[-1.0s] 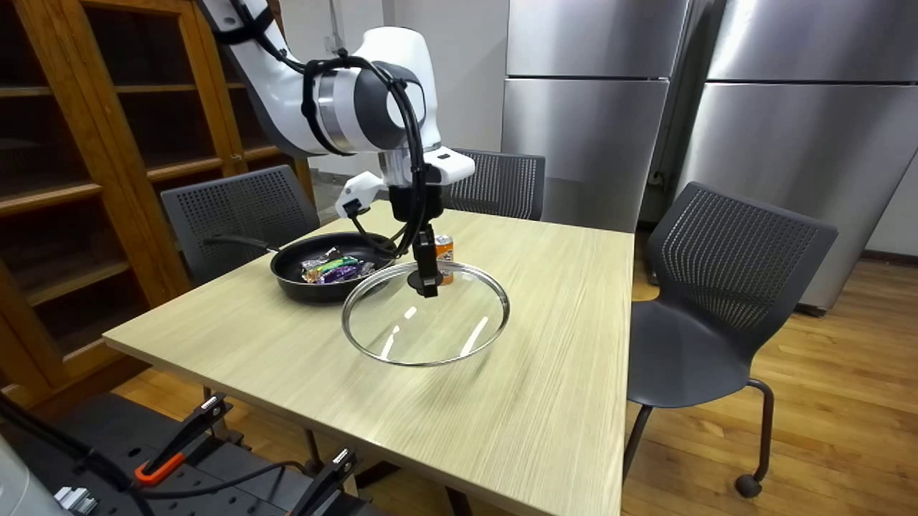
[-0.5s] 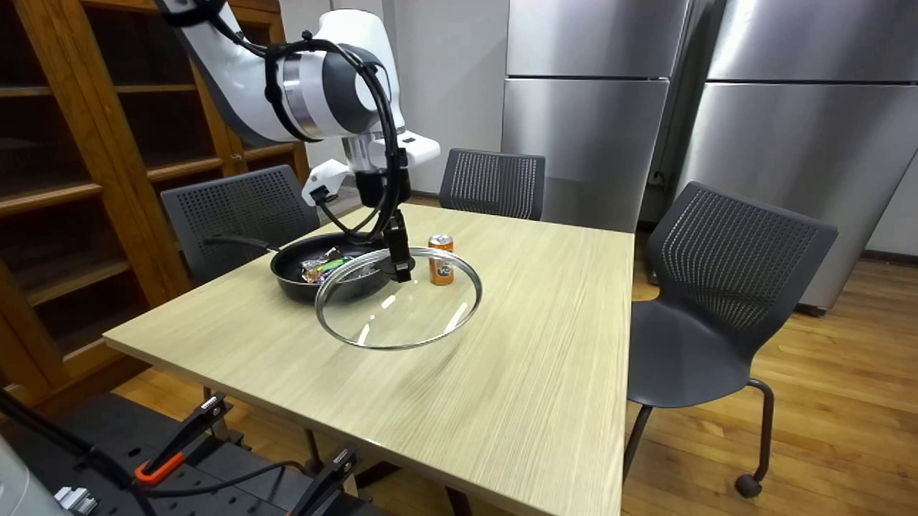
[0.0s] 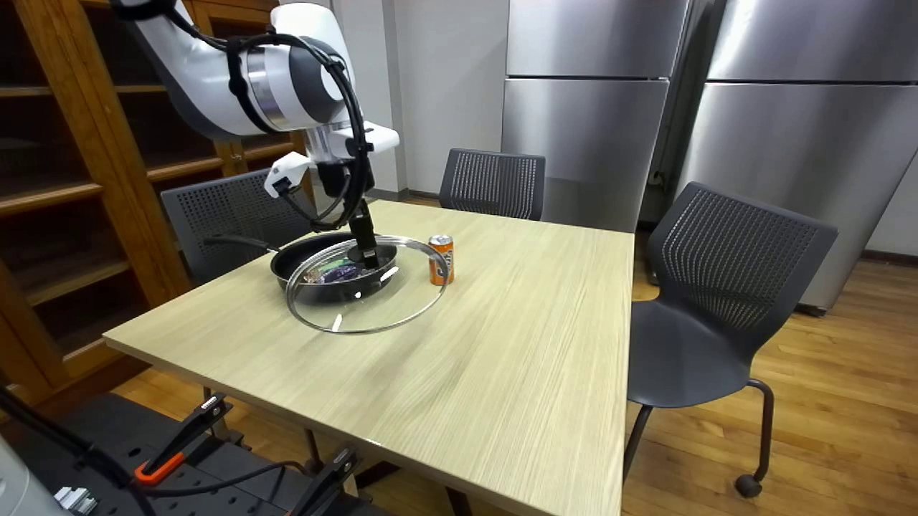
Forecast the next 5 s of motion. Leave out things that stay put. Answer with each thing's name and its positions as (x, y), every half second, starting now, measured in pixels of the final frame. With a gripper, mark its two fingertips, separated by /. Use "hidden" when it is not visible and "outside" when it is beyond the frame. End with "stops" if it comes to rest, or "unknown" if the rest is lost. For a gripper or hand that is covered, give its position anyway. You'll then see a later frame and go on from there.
glass pan lid with black knob: (367, 284) (354, 269) (341, 254) (331, 241) (331, 238) (336, 243) (337, 244) (336, 249) stops
gripper: (374, 266)/(367, 253) (349, 256)/(342, 243) (340, 236)/(333, 225) (336, 223)/(330, 214) (333, 220)/(328, 212) (342, 228)/(337, 221) (342, 228)/(337, 221) (341, 234)/(337, 229) (338, 237)/(333, 232) (340, 238)/(335, 233) (345, 228)/(338, 221)

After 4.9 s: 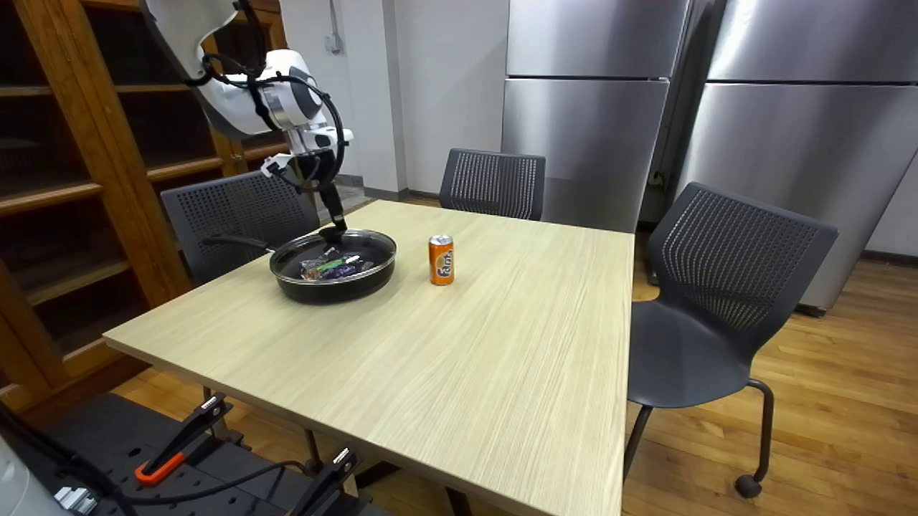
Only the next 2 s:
gripper: (344, 230)/(338, 223) (343, 218)/(337, 211) (335, 208)/(329, 197) (327, 214)/(321, 200) (326, 216)/(319, 202)

